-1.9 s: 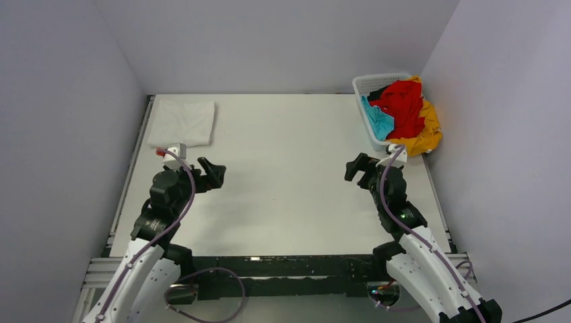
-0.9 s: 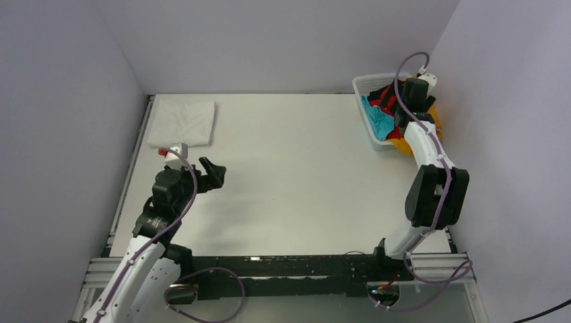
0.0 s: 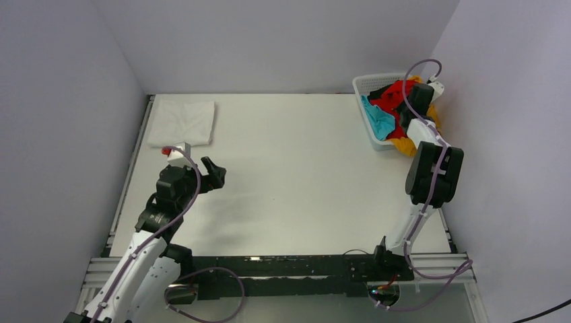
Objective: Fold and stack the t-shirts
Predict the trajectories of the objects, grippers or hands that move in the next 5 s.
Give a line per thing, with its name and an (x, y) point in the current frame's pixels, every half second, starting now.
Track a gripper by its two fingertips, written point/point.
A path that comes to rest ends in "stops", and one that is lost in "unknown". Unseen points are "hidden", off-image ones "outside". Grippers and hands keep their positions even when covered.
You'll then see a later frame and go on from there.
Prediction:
red t-shirt: (399, 107) (408, 91) (406, 69) (301, 111) (299, 155) (285, 162) (282, 162) (281, 161) (279, 159) (269, 162) (261, 164)
yellow t-shirt: (421, 125) (416, 128) (413, 126) (414, 119) stops
robot's left gripper: (201, 173)/(224, 169) (200, 172)/(224, 168) (201, 173)/(224, 169) (201, 176)/(223, 171) (201, 182)/(223, 176) (219, 198)/(239, 192) (251, 198)/(267, 197) (273, 201)/(286, 203) (277, 201)/(277, 201) (214, 176)/(214, 176) (213, 184)/(213, 184)
robot's right gripper: (403, 106)/(405, 107) (428, 72)/(430, 73) (434, 20)/(436, 21) (316, 80)/(318, 80) (306, 116)/(308, 116) (267, 120)/(284, 120) (333, 136)/(355, 144) (341, 150)/(363, 159) (342, 151)/(364, 159) (312, 167)/(333, 169) (300, 178)/(316, 178)

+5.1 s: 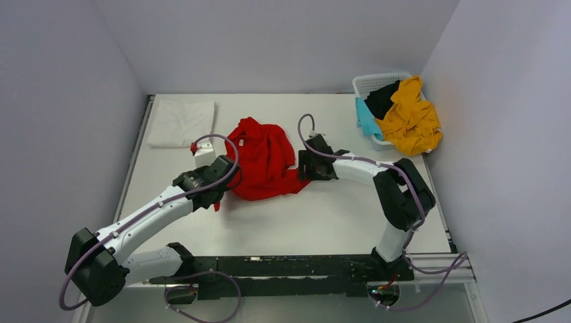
red t-shirt: (261, 164) (261, 162) (259, 139) (267, 154) (283, 86) (284, 110) (285, 149) (286, 158) (285, 172) stops
robot's left gripper: (213, 184)/(213, 184) (206, 178)/(206, 178) (167, 128)/(167, 128) (177, 97)/(177, 97) (180, 19)/(180, 19) (198, 102)/(198, 102) (232, 213)/(232, 213) (228, 224)/(228, 224) (218, 241)/(219, 241) (228, 200)/(253, 200) (238, 151)/(260, 148)
robot's right gripper: (300, 177)/(315, 178) (312, 176)/(312, 176) (370, 109)/(370, 109) (367, 97)/(368, 97) (377, 34)/(377, 34) (377, 95)/(377, 95) (353, 193)/(354, 194) (362, 199)/(363, 199) (366, 214)/(372, 217) (348, 175)/(371, 187) (325, 153)/(347, 160)

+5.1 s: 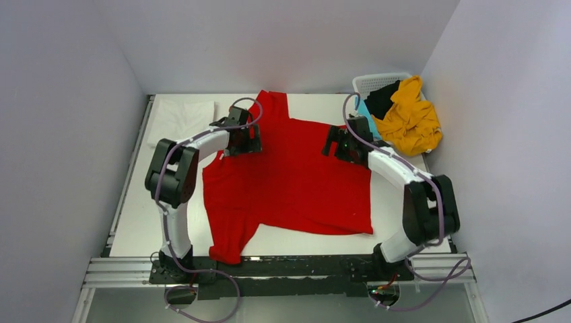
red t-shirt: (283, 176) (276, 179) (276, 179) (280, 174) (281, 163) (281, 163) (281, 163) stops
robot's left gripper: (237, 154)/(259, 151) (219, 164)/(239, 157) (225, 165)/(247, 159) (235, 153)/(256, 149) (240, 137)/(259, 132) (230, 173)/(252, 168) (216, 237)/(237, 230) (232, 231)/(232, 231) (224, 222)/(224, 222) (212, 233)/(224, 229) (215, 205)/(240, 199)
robot's right gripper: (323, 152)/(345, 158) (316, 143)/(337, 146) (318, 144)/(340, 148) (320, 140)/(342, 144) (322, 127)/(343, 130) (286, 158)/(308, 156) (255, 217)/(267, 213) (255, 214)/(257, 214) (256, 216)/(256, 216) (261, 215)/(268, 213) (285, 186)/(308, 182)

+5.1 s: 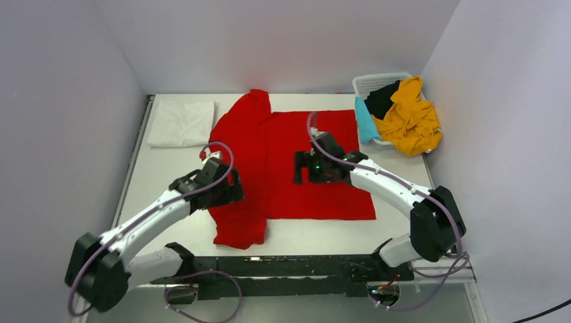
robot's left gripper: (217, 202)/(242, 196) (228, 179)/(250, 173) (227, 167)/(249, 162) (220, 220)/(246, 218) (226, 240)/(242, 240) (232, 240)/(233, 240) (234, 239)/(234, 239) (240, 237)/(240, 237) (242, 236)/(242, 236) (233, 256)/(233, 256) (244, 238)/(244, 238)
robot's right gripper: (294, 182)/(317, 180) (318, 170)/(340, 175) (321, 155)/(343, 160) (345, 159)/(366, 170) (349, 167)/(371, 179) (354, 182)/(376, 196) (358, 197)/(377, 213) (363, 197)/(374, 207) (367, 194)/(367, 194) (364, 216)/(364, 216) (361, 216)/(361, 216)

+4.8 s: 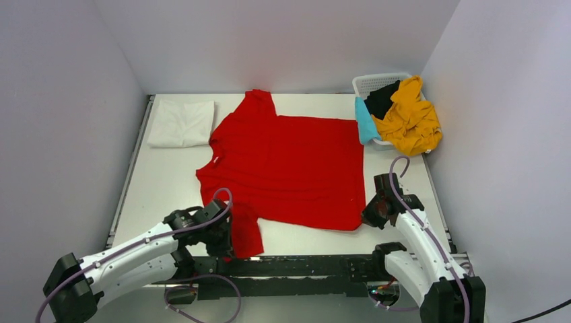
red t-shirt: (280, 173) (282, 164) (282, 155) (282, 151) (282, 150) (282, 150) (280, 153) (277, 175) (275, 186) stops
robot's left gripper: (235, 256)/(235, 256) (244, 210)/(244, 210) (231, 166)/(231, 166) (234, 136)/(234, 136) (227, 130)/(245, 128) (232, 160)/(251, 158) (223, 177)/(241, 169) (216, 209)/(234, 197) (210, 214)/(230, 201) (218, 198)/(238, 187) (213, 163)/(233, 152)
robot's right gripper: (364, 220)/(364, 220) (360, 199)/(360, 199) (361, 180)/(361, 180) (359, 167)/(359, 167) (352, 152)/(370, 164) (327, 166)/(349, 174) (325, 172)/(346, 181) (331, 203)/(352, 212) (332, 202)/(353, 212) (331, 194)/(353, 203) (333, 178)/(356, 186)

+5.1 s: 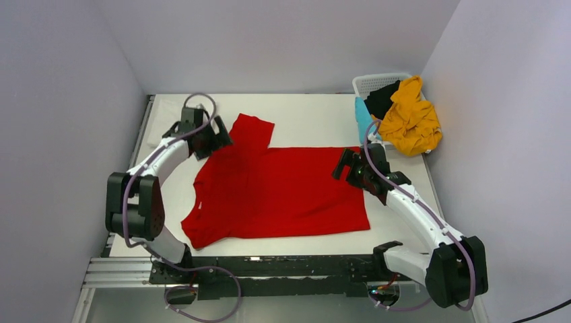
red t-shirt: (275, 187) (275, 187) (275, 187) (275, 187) (275, 188) (275, 188) (276, 190) (276, 191) (276, 192) (278, 196) (279, 202)
robot's left gripper: (213, 153)/(233, 143) (228, 97)/(249, 96) (235, 107)/(254, 103) (245, 115)/(262, 110) (250, 121)/(260, 119) (252, 126)/(252, 126) (250, 128)/(250, 128) (248, 136)/(248, 136) (245, 143)/(245, 143) (244, 152)/(244, 152) (240, 173)/(240, 173)
robot's right gripper: (333, 173)/(356, 181) (332, 164)/(355, 172) (332, 167)/(355, 174) (333, 167)/(356, 174) (334, 167)/(356, 174) (335, 155)/(358, 164) (337, 143)/(357, 150) (345, 150)/(359, 155) (352, 154)/(353, 155) (348, 153)/(348, 153) (351, 159)/(351, 159)

